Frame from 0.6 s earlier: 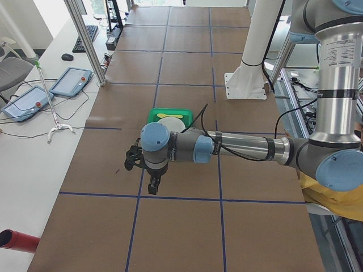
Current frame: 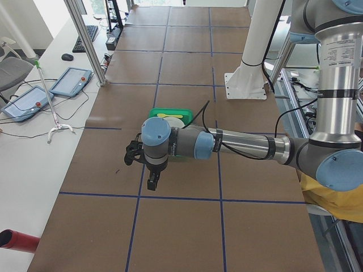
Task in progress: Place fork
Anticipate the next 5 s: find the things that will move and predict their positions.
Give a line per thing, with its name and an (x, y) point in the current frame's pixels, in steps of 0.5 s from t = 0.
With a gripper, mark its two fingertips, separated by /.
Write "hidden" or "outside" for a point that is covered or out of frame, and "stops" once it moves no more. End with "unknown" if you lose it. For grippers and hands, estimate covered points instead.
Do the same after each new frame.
black robot gripper: (151, 190)/(152, 186) (153, 171)/(154, 167) (155, 151)/(156, 148) (159, 140)/(159, 137) (164, 139)/(164, 136) (168, 138)/(168, 136) (170, 139)/(170, 136) (170, 139)/(171, 136) (171, 138)/(171, 136) (171, 137)/(171, 135) (172, 134)/(172, 132)

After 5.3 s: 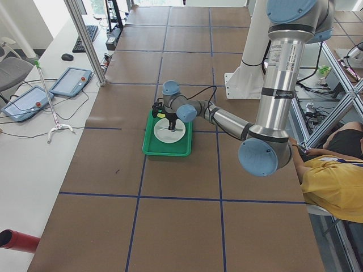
pale plastic fork: (170, 129) (166, 136) (161, 143) (160, 147) (161, 147) (163, 148) (163, 148) (164, 149) (164, 149) hidden hidden
black robot gripper: (172, 131)/(172, 129) (168, 138)/(168, 136) (165, 145)/(165, 144) (164, 149)/(164, 148) (165, 150)/(165, 148) (166, 151)/(166, 148) (165, 152)/(165, 149) (163, 153)/(164, 150) (162, 163)/(163, 159) (161, 181)/(162, 178) (159, 200)/(161, 196)

